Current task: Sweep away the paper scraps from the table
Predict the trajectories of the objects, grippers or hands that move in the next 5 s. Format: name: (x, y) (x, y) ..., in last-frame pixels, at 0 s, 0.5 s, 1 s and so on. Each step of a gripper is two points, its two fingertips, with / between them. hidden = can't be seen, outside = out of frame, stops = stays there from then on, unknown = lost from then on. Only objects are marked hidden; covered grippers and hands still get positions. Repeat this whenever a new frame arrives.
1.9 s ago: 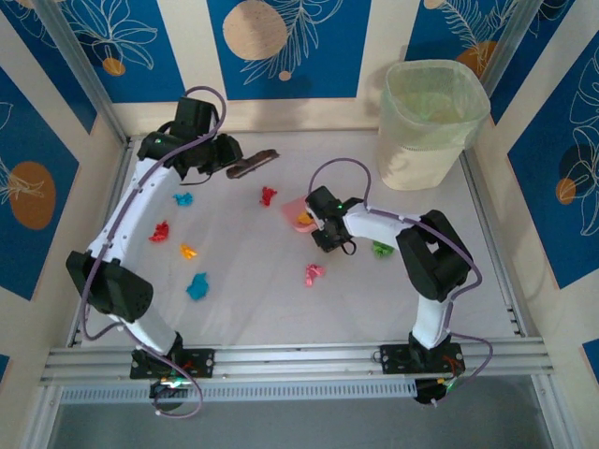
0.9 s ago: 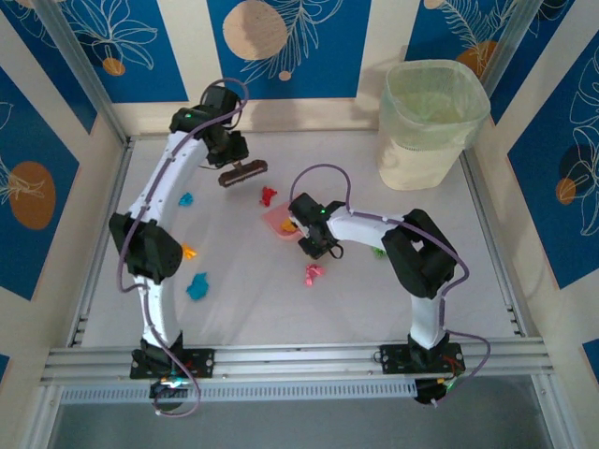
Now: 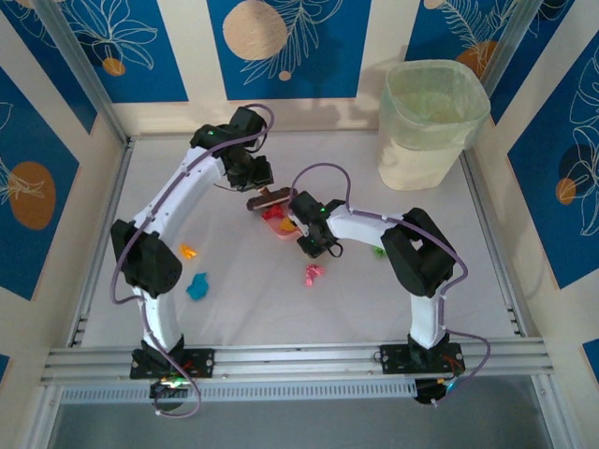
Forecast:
brown brush: (269, 195) (276, 201) (263, 192) (244, 166) (239, 159) (240, 166) (247, 170) (254, 169) (250, 157) (237, 142) (187, 144)
pink dustpan: (285, 221) (287, 219) (291, 215) (318, 158) (350, 98) (398, 71) (430, 67) (431, 75) (425, 61) (402, 62) (304, 150)
yellow paper scrap: (288, 224) (287, 228) (292, 227) (313, 171) (342, 109) (389, 79) hidden hidden hidden hidden hidden
red paper scrap: (273, 212) (286, 221) (291, 221) (314, 163) (346, 104) (396, 77) (437, 79) hidden hidden hidden hidden
robot's left gripper: (258, 186)/(268, 184) (262, 191)/(272, 188) (250, 182)/(259, 179) (217, 153)/(227, 148) (226, 164)/(236, 159) (226, 170)/(235, 165) (235, 173)/(244, 169) (241, 172)/(251, 168) (243, 173)/(253, 168) (228, 146)/(239, 143) (177, 142)/(188, 137)
robot's right gripper: (313, 249)/(319, 244) (314, 248)/(320, 244) (317, 247)/(324, 243) (326, 218)/(334, 214) (354, 145)/(364, 144) (388, 118)/(397, 120) (411, 105)/(416, 112) (417, 99)/(417, 108) (422, 91)/(421, 101) (384, 108)/(389, 112) (318, 196)/(325, 193)

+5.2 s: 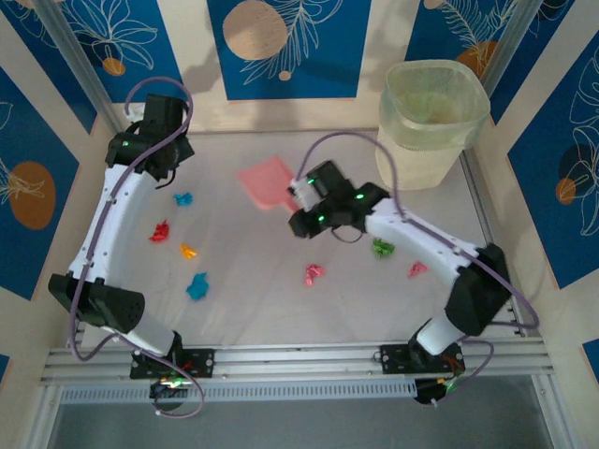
brown brush: (170, 151) (172, 182) (190, 184) (209, 183) (225, 183) (237, 188) (248, 192) (250, 197) (189, 202) (140, 208) (169, 216)
pink dustpan: (270, 186) (239, 230) (242, 234) (248, 236) (253, 236) (257, 234) (261, 232) (263, 231) (257, 237) (251, 242) (249, 243)
small blue paper scrap: (183, 199) (183, 199) (202, 198) (221, 196) (238, 196) (251, 208) (263, 220) (273, 231) (267, 237) (262, 242) (260, 243)
red paper scrap: (160, 232) (160, 232) (160, 232) (160, 232) (160, 232) (160, 232) (160, 232) (160, 232) (160, 232) (162, 232) (180, 230)
robot's left gripper: (162, 152)/(172, 147) (165, 179)/(174, 173) (168, 180)/(177, 174) (185, 178)/(194, 173) (199, 163)/(207, 157) (207, 160)/(214, 154) (231, 177)/(239, 171) (231, 182)/(238, 176) (186, 162)/(195, 156) (132, 217)/(140, 209) (166, 215)/(172, 206)
robot's right gripper: (294, 226)/(301, 222) (271, 258)/(276, 252) (272, 266)/(276, 260) (275, 263)/(280, 257) (285, 260)/(291, 255) (286, 261)/(292, 256) (293, 257)/(299, 252) (295, 257)/(301, 252) (292, 261)/(298, 256) (285, 267)/(291, 262) (284, 268)/(289, 263)

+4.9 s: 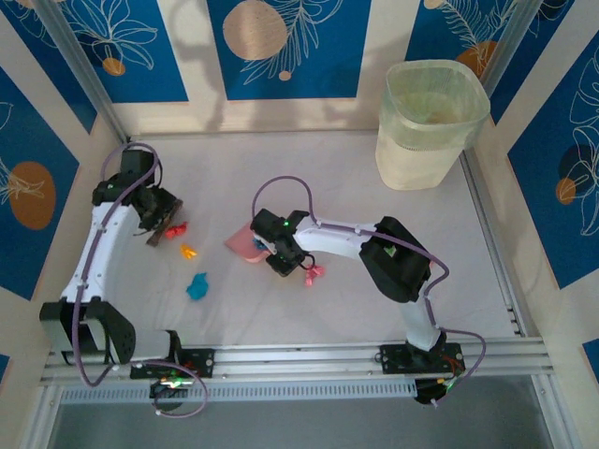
brown brush: (163, 219) (208, 197) (206, 196) (204, 195) (211, 207) (234, 214) (250, 202) (250, 179) (230, 155) (210, 151) (220, 159)
pink dustpan: (249, 243) (249, 243) (250, 245) (251, 247) (250, 249) (249, 250) (251, 245) (259, 233) (272, 206) (309, 141) (369, 91)
small blue paper scrap: (260, 243) (260, 243) (261, 245) (262, 247) (261, 248) (260, 249) (262, 244) (268, 233) (281, 206) (316, 148) (372, 102)
red paper scrap: (176, 230) (209, 226) (213, 227) (217, 228) (222, 232) (234, 238) (245, 233) (253, 223) (268, 195) (305, 132) (362, 89)
robot's left gripper: (159, 218)/(166, 209) (206, 207)/(212, 199) (236, 202)/(242, 194) (207, 185)/(215, 178) (201, 215)/(210, 209) (228, 219)/(236, 213) (246, 215)/(253, 208) (249, 200)/(256, 193) (214, 165)/(221, 157) (204, 170)/(210, 161) (212, 174)/(218, 166)
robot's right gripper: (284, 268)/(289, 263) (284, 268)/(290, 263) (290, 272)/(296, 267) (290, 275)/(296, 269) (286, 275)/(292, 269) (285, 274)/(290, 268) (285, 271)/(291, 265) (291, 265)/(298, 260) (300, 238)/(307, 234) (326, 182)/(335, 180) (370, 136)/(379, 135)

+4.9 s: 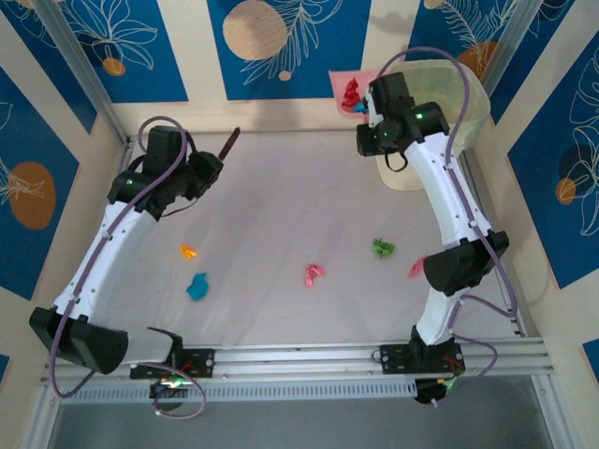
brown brush: (219, 158) (224, 162) (226, 165) (228, 165) (230, 165) (232, 165) (233, 165) (212, 186) (173, 217) (164, 246) (186, 247)
pink dustpan: (357, 96) (416, 72) (440, 63) (435, 65) (440, 64) (427, 68) (350, 112) (294, 215) (261, 255) (249, 274) (244, 275)
small blue paper scrap: (360, 107) (418, 84) (452, 83) hidden hidden hidden hidden hidden hidden hidden hidden
red paper scrap: (351, 94) (405, 71) (451, 76) (444, 76) (437, 101) (431, 122) stops
yellow paper scrap: (188, 252) (188, 252) (188, 252) (188, 252) (188, 252) (188, 252) (188, 252) (188, 252) (188, 252) (190, 249) (204, 235)
robot's left gripper: (211, 174)/(217, 166) (215, 176)/(221, 168) (219, 178)/(226, 170) (222, 176)/(228, 168) (223, 175)/(230, 167) (226, 177)/(233, 169) (232, 170)/(239, 162) (203, 200)/(213, 195) (165, 229)/(175, 223) (163, 266)/(170, 257) (189, 258)/(196, 249)
robot's right gripper: (365, 145)/(374, 143) (405, 123)/(414, 125) (419, 103)/(423, 110) (418, 93)/(418, 102) (424, 91)/(421, 101) (428, 84)/(425, 94) (344, 171)/(349, 173) (307, 249)/(316, 247) (297, 289)/(303, 282) (286, 293)/(291, 286) (285, 296)/(290, 289)

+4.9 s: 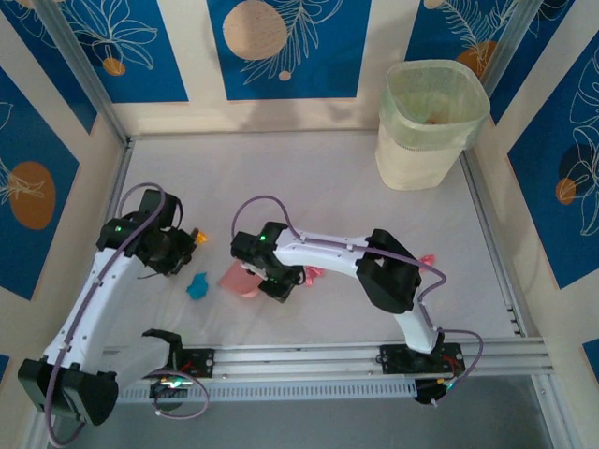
brown brush: (182, 251) (205, 234) (239, 228) (248, 201) (269, 193) (273, 201) (251, 197) (227, 192) (221, 196) (214, 200) (179, 239)
pink dustpan: (242, 278) (253, 263) (264, 246) (272, 240) (279, 233) (281, 229) (276, 228) (269, 227) (261, 228) (254, 228) (243, 244)
yellow paper scrap: (199, 238) (224, 223) hidden hidden (275, 210) (275, 213) (269, 213) (261, 213) (253, 220) (245, 227) (234, 249)
robot's left gripper: (183, 260)/(189, 252) (209, 250)/(217, 243) (238, 246)/(245, 240) (240, 210)/(247, 204) (261, 204)/(269, 198) (263, 216)/(271, 210) (252, 212)/(259, 205) (219, 207)/(225, 199) (226, 222)/(232, 214) (228, 219)/(233, 211) (181, 258)/(187, 249)
robot's right gripper: (285, 296)/(290, 289) (290, 286)/(296, 280) (293, 274)/(300, 269) (298, 272)/(305, 268) (305, 267)/(312, 264) (307, 262)/(314, 259) (302, 256)/(309, 252) (297, 261)/(303, 256) (288, 259)/(294, 254) (288, 258)/(294, 253) (282, 274)/(287, 268)

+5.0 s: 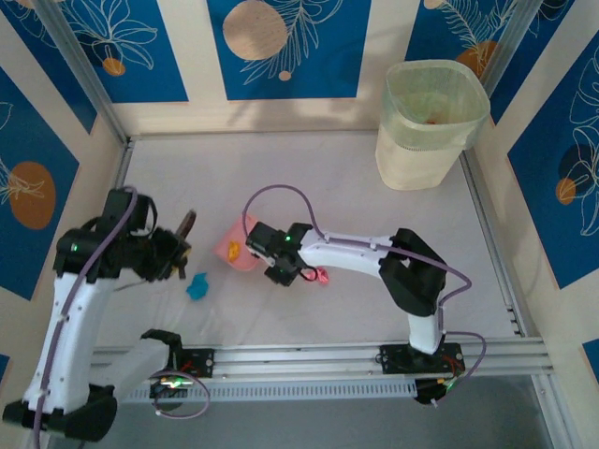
brown brush: (175, 243) (177, 283) (187, 270) (208, 293) (196, 293) (197, 275) (197, 248) (197, 221) (197, 197) (210, 211) (218, 215)
pink dustpan: (242, 246) (242, 259) (249, 254) (255, 248) (255, 248) (253, 247) (246, 250) (239, 252) (233, 254) (232, 251) (236, 246)
yellow paper scrap: (233, 251) (237, 273) (245, 267) (249, 259) (249, 258) (248, 257) (242, 259) (235, 261) (228, 263) (228, 260) (231, 254)
large blue paper scrap: (197, 286) (197, 286) (197, 286) (197, 286) (197, 284) (199, 261) (200, 247) (200, 233) (200, 220) (210, 229) (222, 230)
robot's left gripper: (180, 260)/(187, 251) (178, 302)/(184, 292) (180, 288)/(189, 279) (196, 308)/(204, 299) (190, 309)/(198, 300) (199, 291)/(208, 284) (215, 231)/(223, 225) (196, 204)/(205, 197) (199, 211)/(208, 205) (209, 228)/(217, 222) (225, 236)/(230, 229)
robot's right gripper: (282, 275)/(287, 268) (284, 286)/(289, 279) (290, 281)/(295, 275) (293, 277)/(299, 271) (293, 276)/(299, 270) (293, 276)/(298, 270) (294, 270)/(300, 265) (285, 273)/(291, 267) (271, 281)/(276, 275) (267, 278)/(273, 273) (271, 275)/(277, 270)

